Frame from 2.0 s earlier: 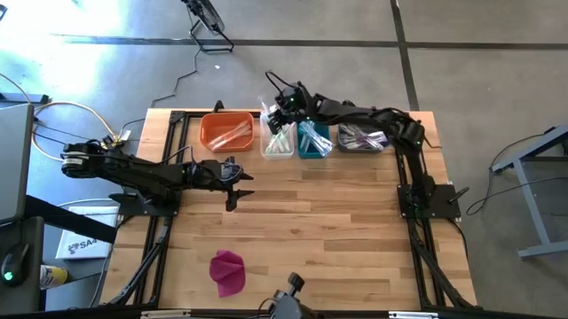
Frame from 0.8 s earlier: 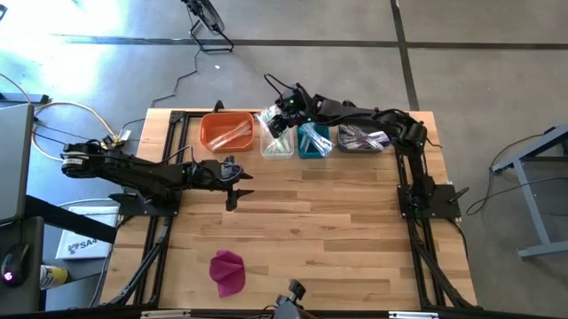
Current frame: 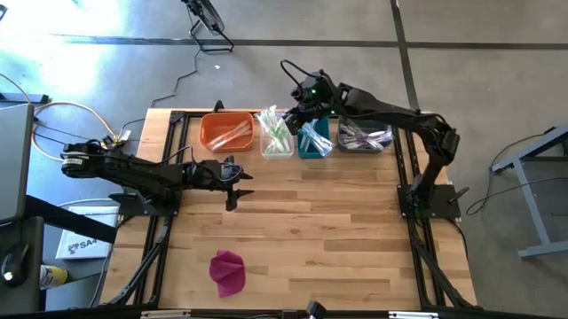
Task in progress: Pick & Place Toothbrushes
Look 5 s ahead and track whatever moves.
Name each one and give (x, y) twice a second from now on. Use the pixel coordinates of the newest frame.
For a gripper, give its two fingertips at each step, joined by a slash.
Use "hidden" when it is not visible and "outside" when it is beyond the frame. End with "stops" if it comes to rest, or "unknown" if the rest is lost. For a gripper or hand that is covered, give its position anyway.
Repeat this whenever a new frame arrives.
robot's right gripper: (284, 117)/(286, 114) (292, 130)/(294, 128) (293, 145)/(295, 142) (294, 139)/(296, 136) (280, 145)/(280, 145) (275, 146)/(275, 146) (279, 147)/(279, 147) (282, 149)/(282, 149) (269, 141)/(269, 141) (265, 137)/(265, 137) (278, 134)/(278, 134)

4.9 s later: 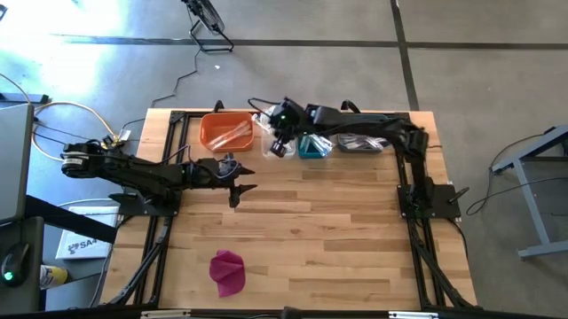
robot's left gripper: (255, 173)/(258, 185) (252, 176)/(255, 188) (252, 176)/(255, 188) (254, 163)/(259, 174) (249, 144)/(255, 151) (250, 144)/(250, 144) (258, 136)/(258, 136) (256, 126)/(256, 126) (255, 126)/(255, 126) (258, 125)/(258, 125) (253, 116)/(253, 116)
robot's right gripper: (273, 134)/(273, 134) (292, 142)/(292, 142) (316, 160)/(316, 160) (345, 146)/(345, 146) (343, 155)/(343, 155) (344, 152)/(344, 152) stops

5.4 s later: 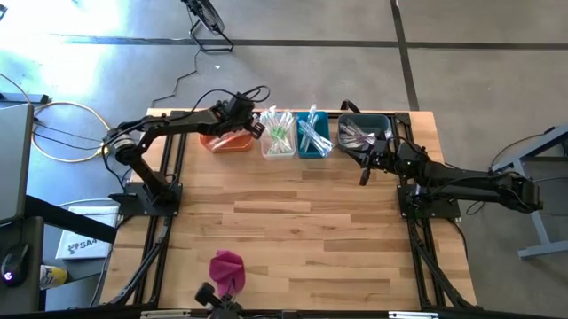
robot's left gripper: (251, 116)/(251, 117) (252, 119)/(252, 119) (255, 116)/(255, 116) (251, 110)/(251, 110) (259, 114)/(259, 114) (270, 119)/(270, 119) (262, 131)/(262, 131) (266, 138)/(266, 138) (266, 136)/(266, 136) (270, 128)/(270, 129) (273, 132)/(273, 132)

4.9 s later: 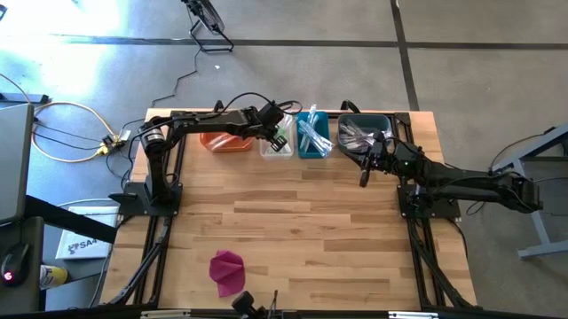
clear plastic bin: (277, 136) (277, 136) (277, 137) (277, 138) (277, 155) (276, 153) (276, 154) (276, 155) (276, 153) stops
wrapped green toothbrush: (269, 132) (269, 133) (268, 135) (268, 138) (266, 155) stops
robot's left gripper: (273, 130)/(273, 130) (277, 137)/(277, 138) (284, 137)/(284, 137) (281, 149)/(281, 150) (284, 162)/(285, 162) (268, 162)/(268, 162) (275, 177)/(275, 178) (273, 179)/(273, 180) (277, 179)/(278, 179) stops

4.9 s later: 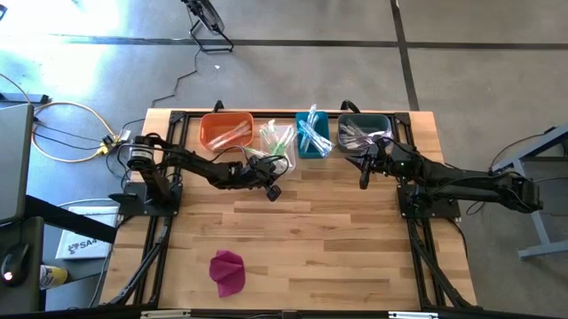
clear plastic bin: (278, 151) (278, 151) (278, 144) (278, 138) (279, 134) stops
wrapped green toothbrush: (265, 157) (265, 157) (265, 152) (265, 148) stops
robot's left gripper: (279, 176)/(279, 176) (279, 175)/(279, 175) (275, 162)/(275, 162) (281, 159)/(281, 160) (280, 169)/(280, 169) (269, 175)/(269, 175) (267, 181)/(267, 181) (254, 171)/(254, 171) (246, 175)/(246, 175) (232, 171)/(232, 171) (223, 171)/(223, 171)

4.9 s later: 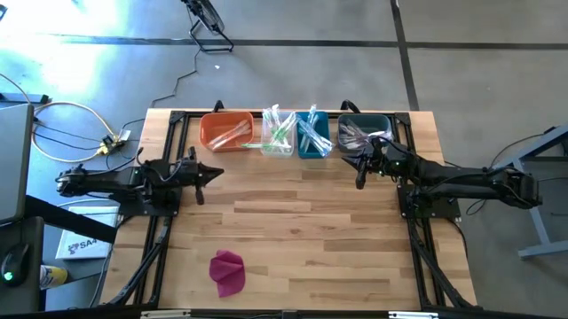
robot's left gripper: (224, 171)/(224, 171) (221, 176)/(221, 176) (224, 183)/(224, 183) stops
robot's right gripper: (342, 157)/(342, 157) (342, 157)/(342, 157) (342, 157)/(342, 157) (342, 157)/(342, 157) (344, 156)/(344, 156) (355, 158)/(355, 158) (364, 160)/(364, 160) (367, 161)/(367, 161) (363, 165)/(363, 165) (358, 177)/(358, 177) (357, 176)/(357, 176)

